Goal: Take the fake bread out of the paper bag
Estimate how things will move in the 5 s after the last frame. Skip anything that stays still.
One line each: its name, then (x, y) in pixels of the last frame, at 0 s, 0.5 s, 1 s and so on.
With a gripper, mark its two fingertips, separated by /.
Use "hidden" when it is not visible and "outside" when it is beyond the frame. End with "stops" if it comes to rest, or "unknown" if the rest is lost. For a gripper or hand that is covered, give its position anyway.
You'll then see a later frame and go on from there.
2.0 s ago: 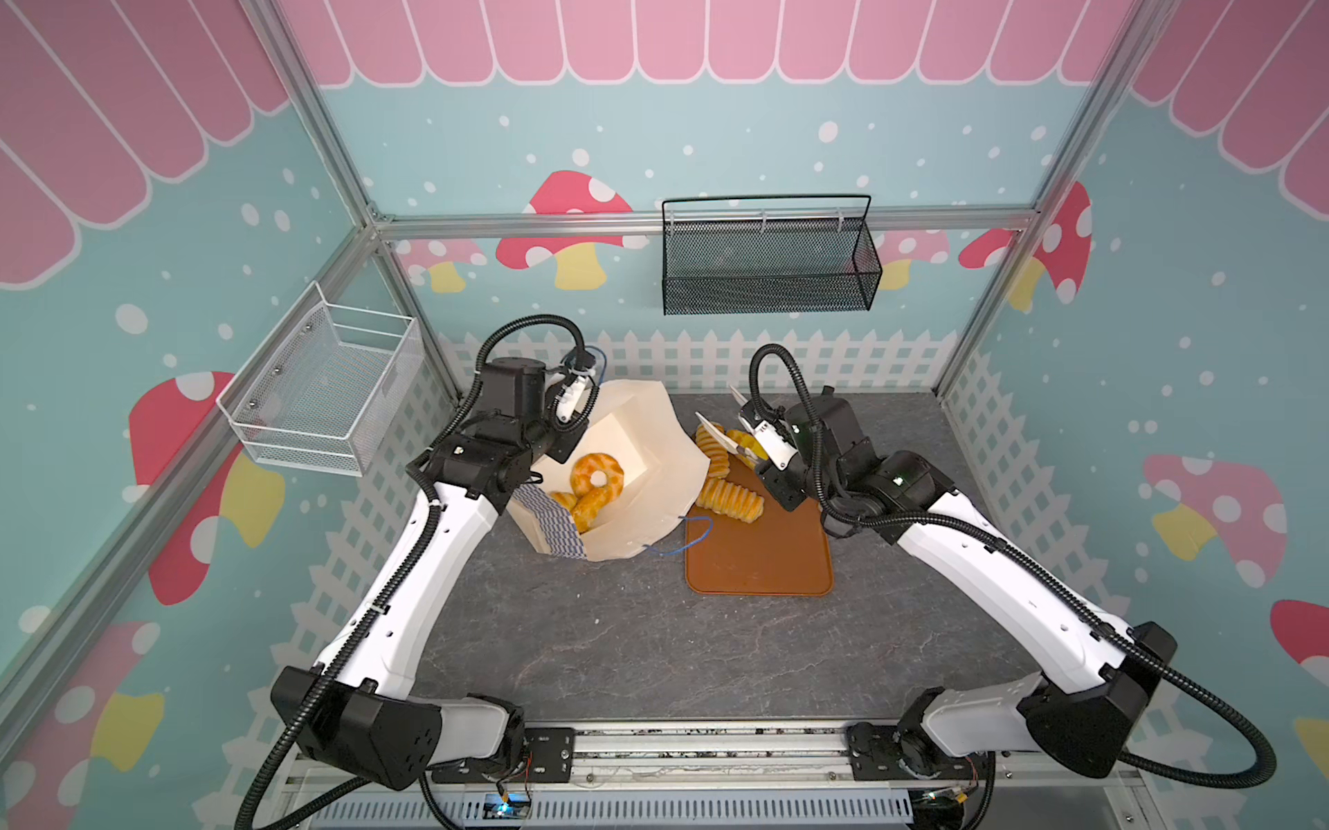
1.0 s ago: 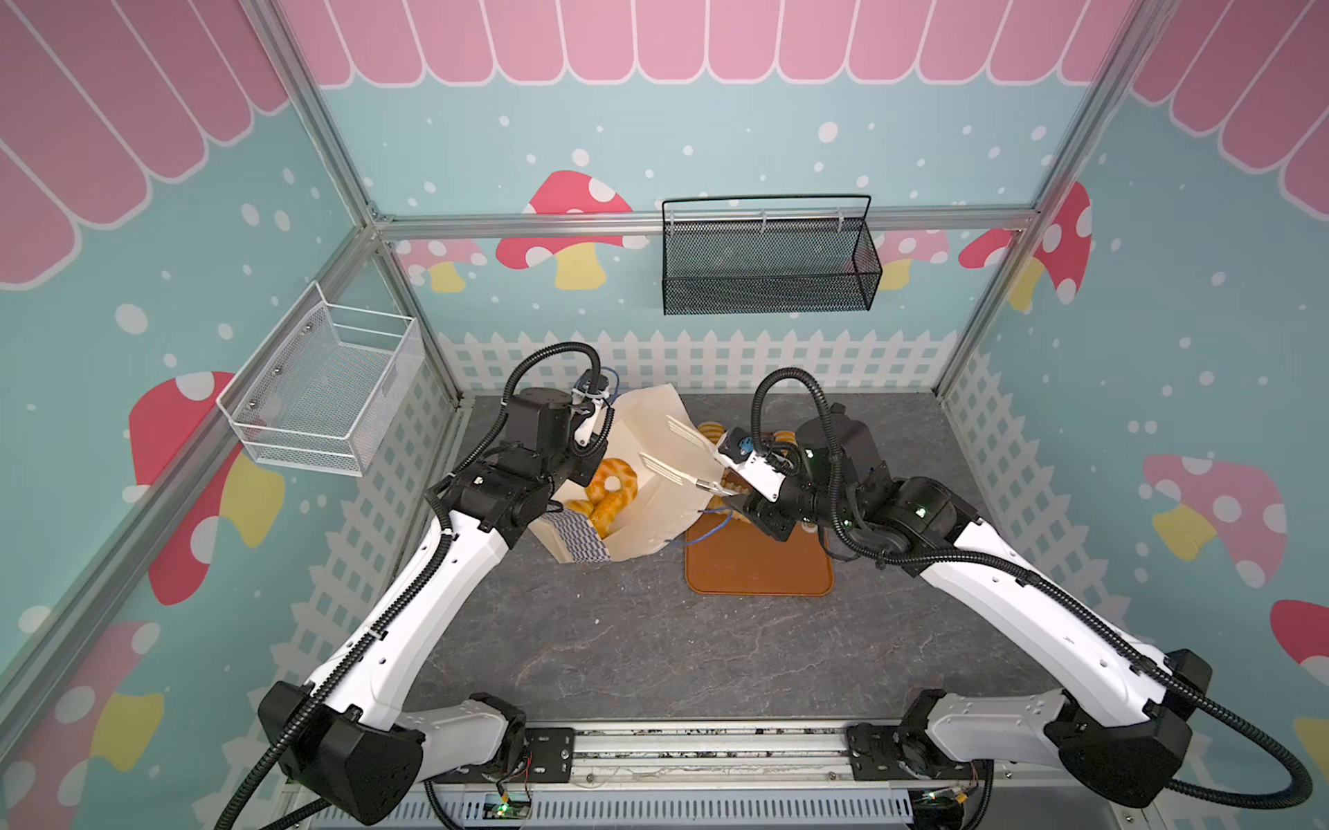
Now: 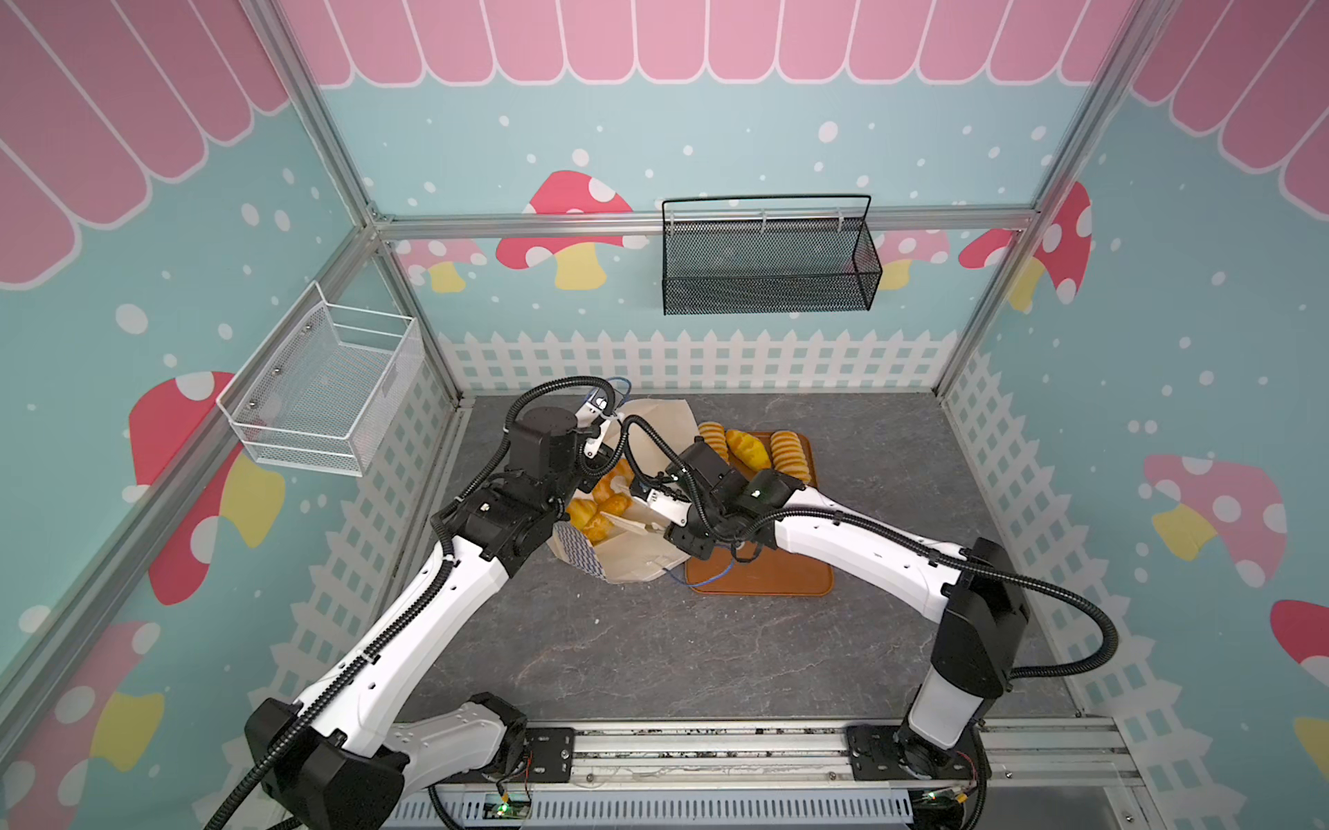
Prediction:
robot's left gripper: (587, 425)/(588, 425) (591, 435)/(592, 436) (595, 437)/(596, 438) (605, 441)/(606, 442) (610, 440)/(611, 441) (620, 448)/(621, 448) (627, 453)/(628, 454) (623, 452)/(623, 453) (621, 449)/(621, 449) (616, 446)/(617, 447) (598, 440)/(599, 440)

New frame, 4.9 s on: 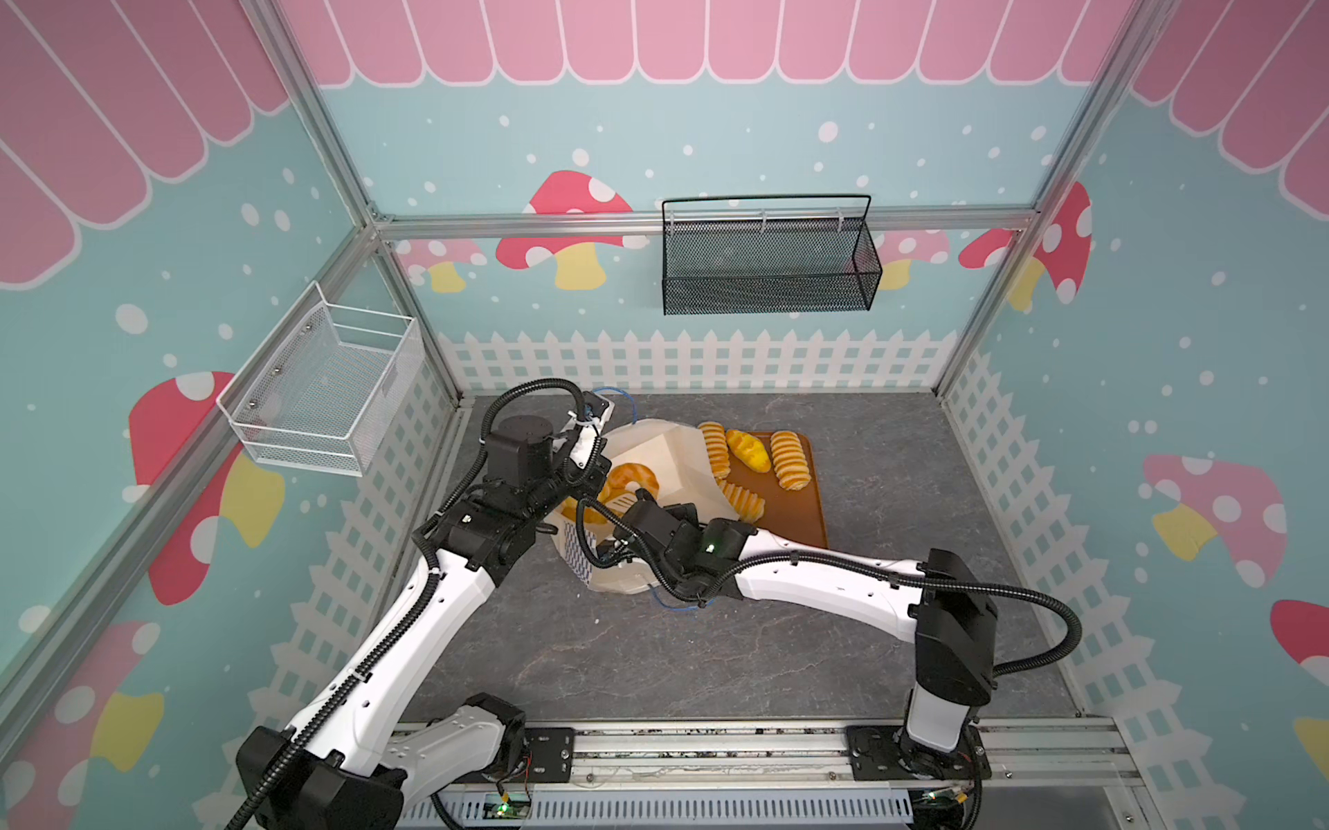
paper bag: (638, 506) (631, 486) (623, 489) (613, 491) (606, 488) (593, 479) (574, 474) stops
long croissant bread: (586, 508) (584, 502) (594, 486) (606, 467) (602, 431) (598, 362) (684, 334) (773, 415) (790, 492) (784, 516) (793, 517)
ring-shaped bread: (631, 488) (619, 475) (631, 495) (640, 508) (647, 507) (605, 493) (564, 491) stops
small yellow croissant: (590, 515) (592, 510) (607, 522) (624, 537) (629, 539) (591, 526) (566, 521) stops
robot's left gripper: (603, 441)/(603, 441) (589, 433)/(590, 433) (580, 436)/(581, 437) (565, 436)/(566, 436) (564, 438)/(565, 438) (536, 429)/(537, 429) (515, 420)/(516, 420) (524, 424)/(525, 425) (532, 428)/(533, 428) (539, 436)/(540, 436) (541, 437)/(542, 437)
robot's right gripper: (673, 526)/(669, 514) (684, 524)/(683, 511) (696, 525)/(697, 512) (705, 520)/(708, 506) (700, 497)/(705, 483) (691, 448)/(698, 435) (734, 404)/(744, 394) (816, 498)/(826, 493) (824, 563)/(834, 561) (816, 580)/(825, 579) (826, 571)/(835, 571)

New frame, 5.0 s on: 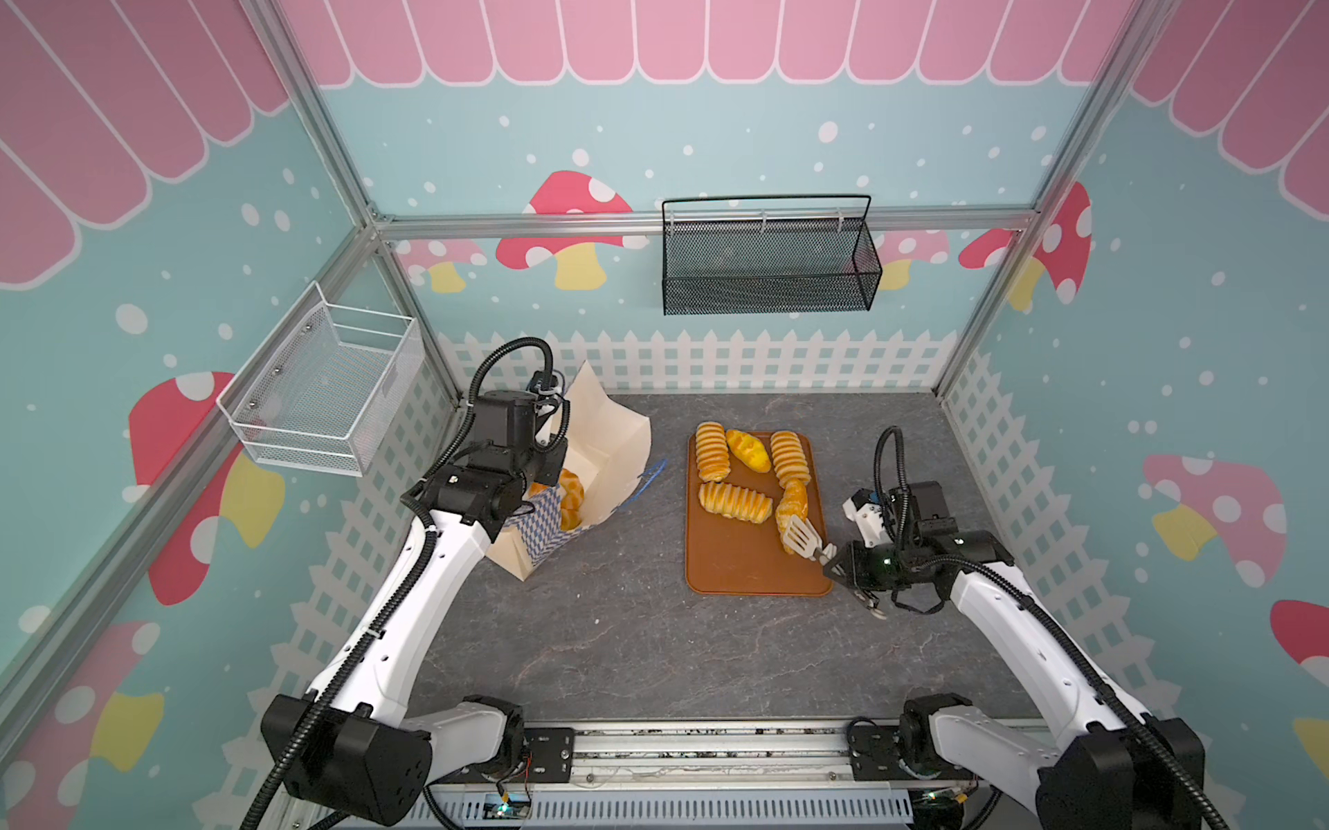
paper bag: (567, 471) (567, 471) (567, 471) (567, 471) (569, 471) (573, 471) (596, 481) (603, 494) (611, 507) (616, 517) (621, 514)
ring-shaped bread: (557, 494) (557, 494) (557, 494) (557, 494) (557, 493) (559, 492) (574, 487) (589, 492) (604, 497) (621, 501) (628, 498)
small yellow croissant: (565, 515) (565, 515) (565, 513) (565, 513) (565, 513) (567, 513) (571, 514) (579, 524) (586, 535) (594, 537) (603, 534)
robot's left gripper: (541, 437)/(542, 437) (542, 438)/(543, 439) (542, 439)/(543, 440) (542, 440)/(543, 441) (542, 440)/(543, 440) (549, 436)/(549, 437) (567, 439)/(568, 439) (576, 443)/(577, 444) (578, 451)/(579, 451) (588, 462)/(589, 462) (590, 460)/(590, 460)
robot's right gripper: (826, 571)/(835, 571) (822, 575)/(830, 575) (823, 575)/(838, 574) (831, 567)/(853, 565) (838, 552)/(862, 549) (835, 492)/(857, 486) (786, 469)/(804, 455) (732, 497)/(747, 477) (679, 547)/(690, 524) (680, 561)/(691, 539) (679, 550)/(689, 525)

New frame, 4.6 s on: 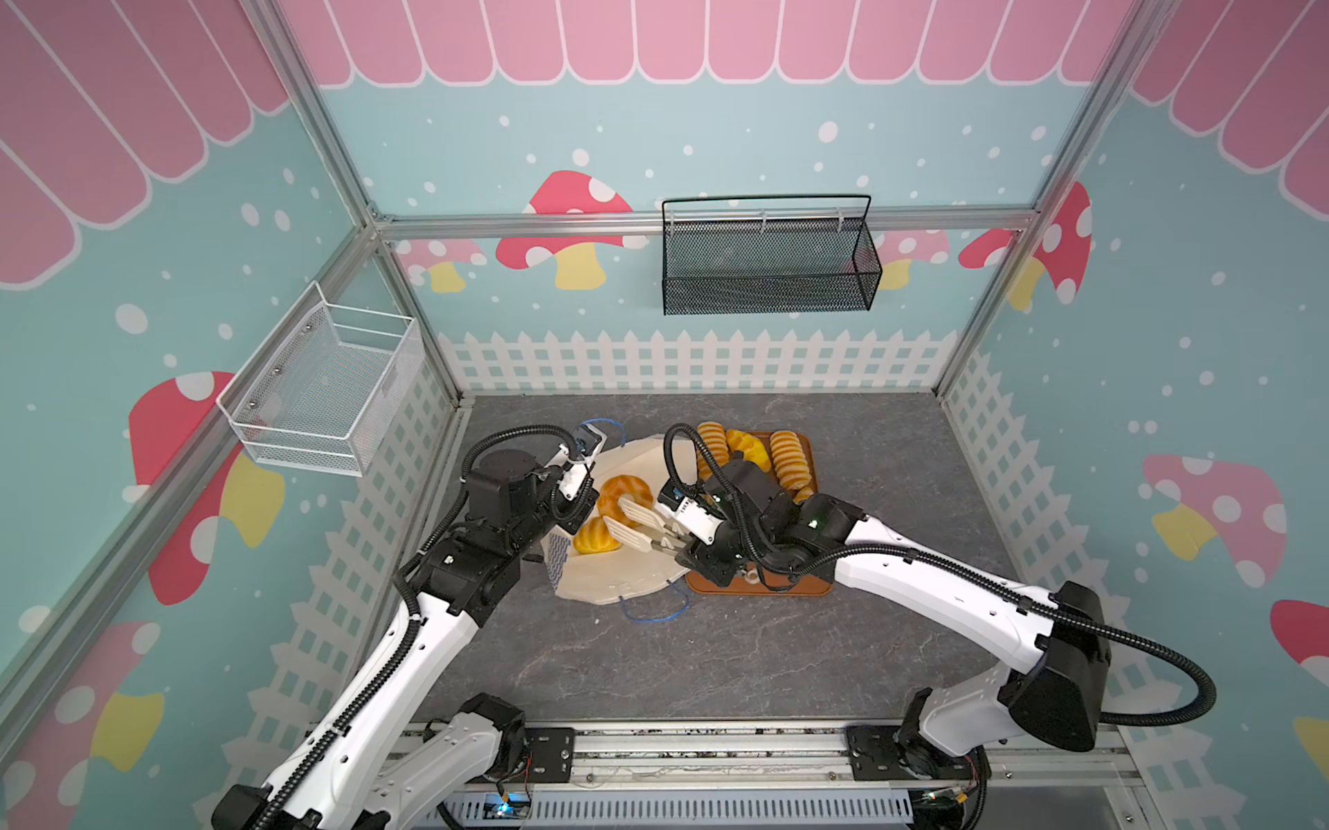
paper bag: (617, 519) (622, 513) (627, 507) (630, 505) (633, 506) (633, 506) (631, 506) (629, 506) (625, 504) (623, 502) (620, 487)
ring-shaped bread: (625, 502) (629, 497) (634, 492) (636, 491) (639, 492) (638, 493) (635, 494) (629, 496) (629, 494) (631, 492) (623, 474)
small yellow croissant: (596, 537) (605, 533) (615, 529) (620, 527) (623, 526) (623, 527) (621, 529) (613, 531) stops
robot's right gripper: (679, 560)/(689, 538) (675, 532)/(686, 507) (676, 530)/(688, 505) (683, 512)/(695, 489) (684, 521)/(694, 497) (682, 514)/(692, 491) (677, 511)/(686, 488) (673, 513)/(682, 491) (671, 504)/(675, 493) (671, 500)/(675, 490) (674, 490)/(678, 480)

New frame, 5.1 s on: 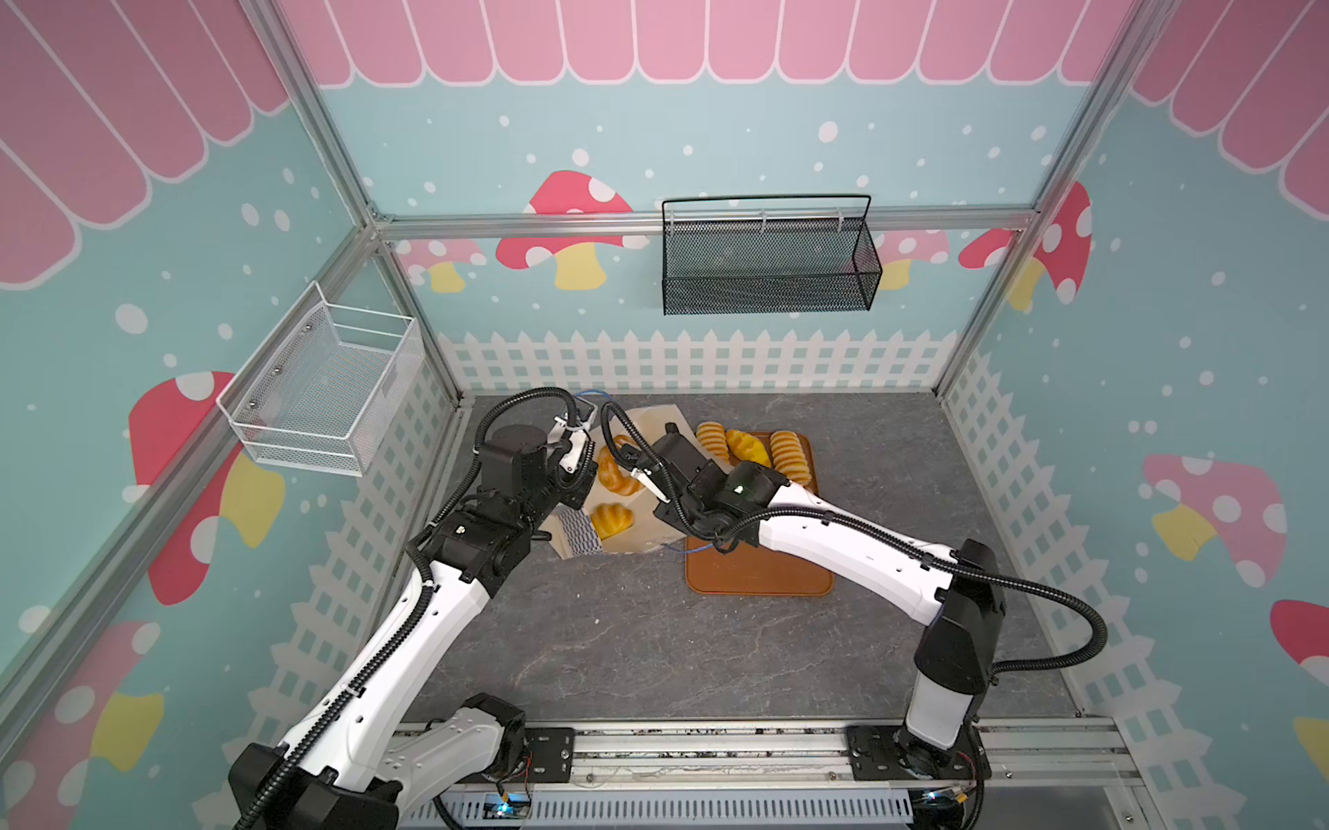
paper bag: (619, 483) (615, 481) (610, 479) (606, 477) (579, 471) (579, 471) (579, 471) (579, 471) (579, 471) (583, 473) (586, 486)
ring-shaped bread: (621, 469) (629, 436) (637, 404) (646, 371) (714, 371) (721, 504) (723, 550) stops
small yellow croissant: (611, 521) (605, 522) (599, 524) (594, 525) (579, 513) (579, 513) (579, 513) (579, 513) (579, 513) (581, 516) (562, 519)
robot's left gripper: (582, 443)/(583, 444) (567, 437)/(568, 437) (564, 438)/(565, 438) (557, 441)/(558, 441) (522, 443)/(523, 443) (519, 442)/(521, 442) (518, 442)/(520, 442) (519, 444)/(520, 444) (520, 444)/(521, 444) (525, 443)/(526, 443) (529, 436)/(530, 437)
robot's right gripper: (675, 487)/(680, 477) (685, 472)/(692, 461) (696, 450)/(704, 440) (708, 427)/(717, 417) (768, 425)/(778, 416) (775, 533)/(783, 525) (771, 569)/(778, 561) (765, 571)/(775, 559) (760, 567)/(777, 547) (759, 533)/(779, 511) (754, 480)/(775, 457)

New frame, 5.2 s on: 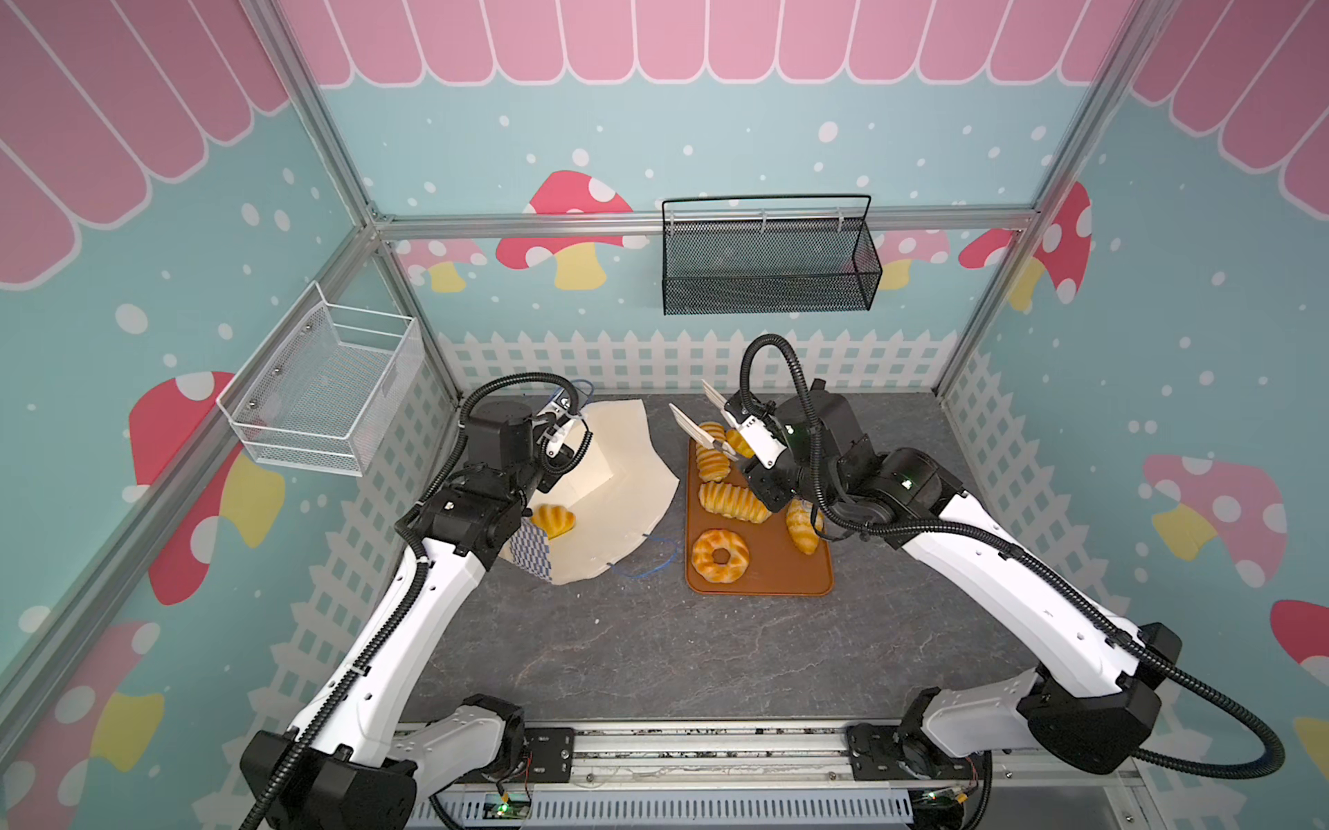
paper bag: (588, 492) (592, 497) (602, 496) (615, 500) (615, 510) stops
small yellow croissant: (552, 521) (558, 521) (575, 517) (584, 515) (588, 523) (582, 525) stops
robot's left gripper: (545, 426)/(546, 427) (559, 456)/(560, 457) (567, 449)/(568, 449) (588, 456)/(589, 457) stops
robot's right gripper: (739, 465)/(760, 440) (693, 526)/(705, 500) (667, 558)/(675, 531) (651, 565)/(660, 539) (641, 556)/(651, 530) (637, 558)/(647, 533) (637, 554)/(644, 535) (641, 549)/(646, 535) (638, 545)/(645, 521) (629, 549)/(636, 523) (625, 549)/(632, 521)

